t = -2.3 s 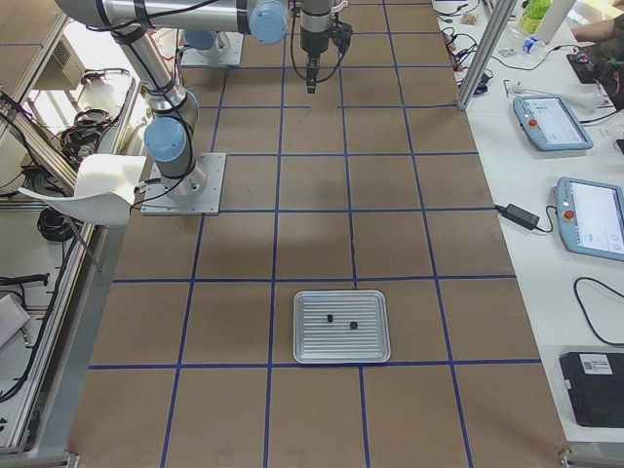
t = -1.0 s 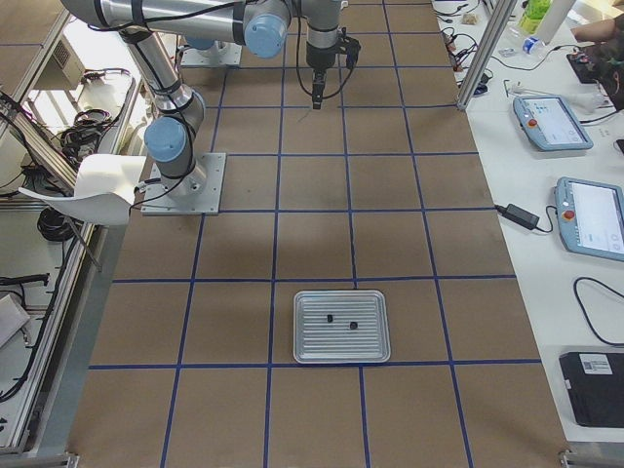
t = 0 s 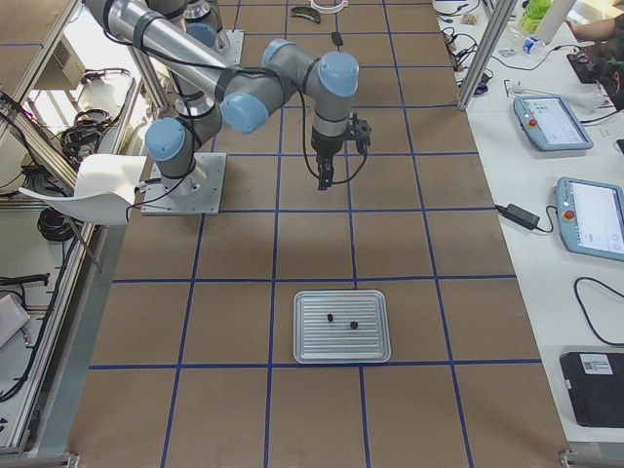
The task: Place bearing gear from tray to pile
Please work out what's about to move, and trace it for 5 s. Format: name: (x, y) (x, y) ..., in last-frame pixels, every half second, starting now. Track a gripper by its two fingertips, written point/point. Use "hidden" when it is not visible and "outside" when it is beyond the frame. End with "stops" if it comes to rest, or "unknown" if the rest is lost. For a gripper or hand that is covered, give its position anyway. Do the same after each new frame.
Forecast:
small black bearing gear: (330, 318) (330, 318) (330, 318) (330, 318) hidden hidden hidden hidden hidden (336, 321) (341, 268)
robot's right gripper: (320, 165)/(323, 191) (323, 223)/(332, 252) (328, 267)/(340, 296) (331, 290)/(344, 318) (327, 300)/(338, 325) (326, 302)/(336, 325) (325, 305)/(333, 325) (325, 307)/(332, 323) (328, 312)/(331, 320) (328, 304)/(331, 312) (330, 258)/(330, 266)

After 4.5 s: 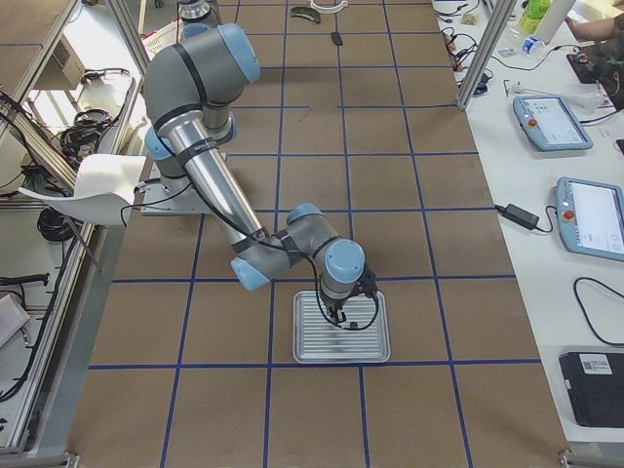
small black bearing gear: (336, 321) (341, 267) (345, 212) (346, 157) (337, 112) (328, 100) (320, 95) (314, 92) (315, 94) (316, 94) hidden
robot's right gripper: (328, 303)/(331, 311) (330, 257)/(331, 265) (347, 207)/(347, 215) (347, 151)/(346, 157) (338, 107)/(337, 112) (328, 96)/(327, 100) (320, 90)/(318, 95) (315, 89)/(313, 93) (316, 90)/(314, 95) (320, 85)/(316, 96) (329, 87)/(326, 99)

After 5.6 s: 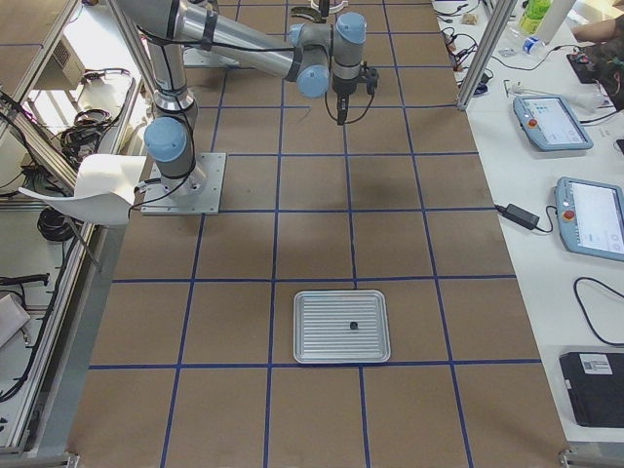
small black bearing gear: hidden hidden hidden (316, 94) (316, 94) (315, 95) (315, 97) (316, 95) (327, 70) (338, 45) (340, 31)
small black bearing gear: (353, 325) (353, 325) (353, 325) (353, 325) (353, 325) (353, 325) (353, 325) (353, 325) (354, 327) (354, 329) (355, 297)
robot's left gripper: (319, 12)/(321, 25) (310, 31)/(313, 43) (319, 54)/(319, 66) (317, 75)/(314, 88) (318, 84)/(316, 97) (319, 89)/(318, 100) (315, 96)/(315, 100) (316, 96)/(315, 99) (333, 77)/(333, 81) (344, 46)/(345, 49) (332, 31)/(332, 33)
robot's right gripper: (340, 110)/(340, 124) (346, 154)/(349, 170) (347, 191)/(353, 211) (356, 241)/(362, 263) (364, 278)/(371, 308) (361, 298)/(365, 329) (353, 307)/(355, 336) (353, 313)/(354, 332) (353, 316)/(354, 333) (352, 320)/(353, 328) (348, 293)/(348, 301)

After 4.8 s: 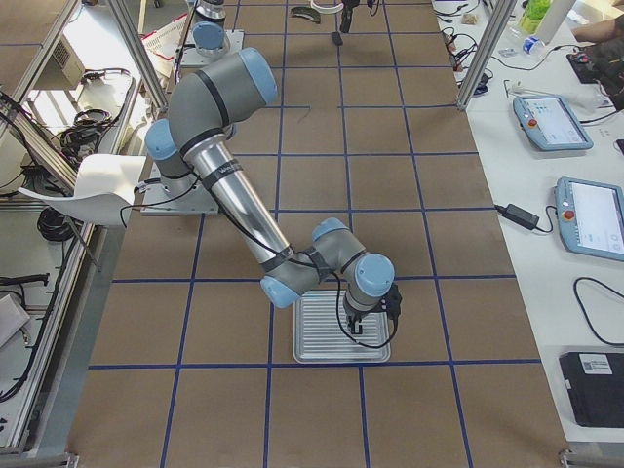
small black bearing gear: (344, 31) (334, 30) (325, 29) hidden hidden hidden hidden hidden hidden hidden hidden
small black bearing gear: (355, 330) (354, 252) (353, 177) (343, 122) (333, 90) (324, 86) (321, 88) stops
robot's left gripper: (340, 33)/(340, 36) (323, 32)/(323, 35) (322, 31)/(322, 34) (324, 23)/(323, 33) (331, 14)/(332, 25) (339, 2)/(340, 13) outside outside outside (325, 16)/(324, 28) (323, 54)/(323, 67)
robot's right gripper: (350, 313)/(350, 321) (354, 255)/(354, 263) (352, 169)/(351, 175) (343, 108)/(341, 113) (334, 84)/(333, 88) (327, 81)/(325, 85) (320, 85)/(318, 89) (324, 78)/(317, 92) (331, 73)/(326, 89) (340, 83)/(338, 102) (334, 85)/(334, 106)

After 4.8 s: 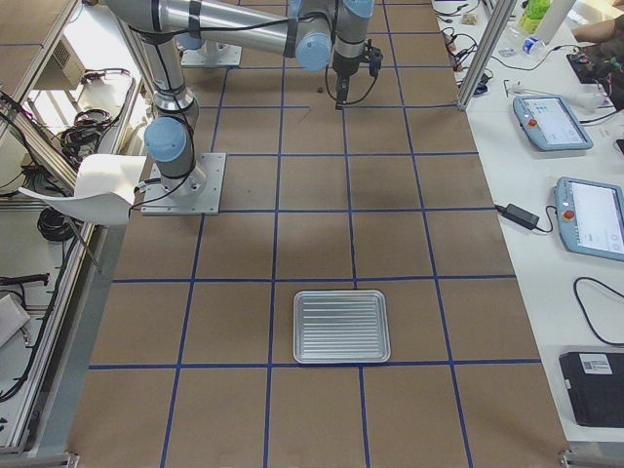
robot's left gripper: (324, 38)/(324, 51) (321, 68)/(322, 81) (318, 78)/(318, 92) (318, 83)/(319, 94) (320, 87)/(321, 94) (325, 85)/(325, 88) (332, 52)/(332, 55) (326, 20)/(325, 24) (319, 20)/(318, 23) stops
robot's right gripper: (339, 88)/(338, 108) (330, 83)/(330, 103) (326, 82)/(325, 102) (323, 81)/(322, 101) (322, 77)/(322, 96) (321, 72)/(320, 92) (319, 73)/(318, 92) stops

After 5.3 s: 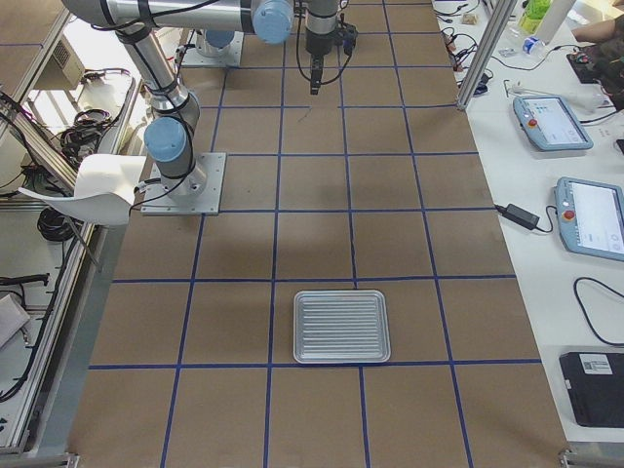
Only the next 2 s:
robot's left gripper: (320, 15)/(319, 27) (329, 5)/(329, 16) outside/(337, 0) outside outside

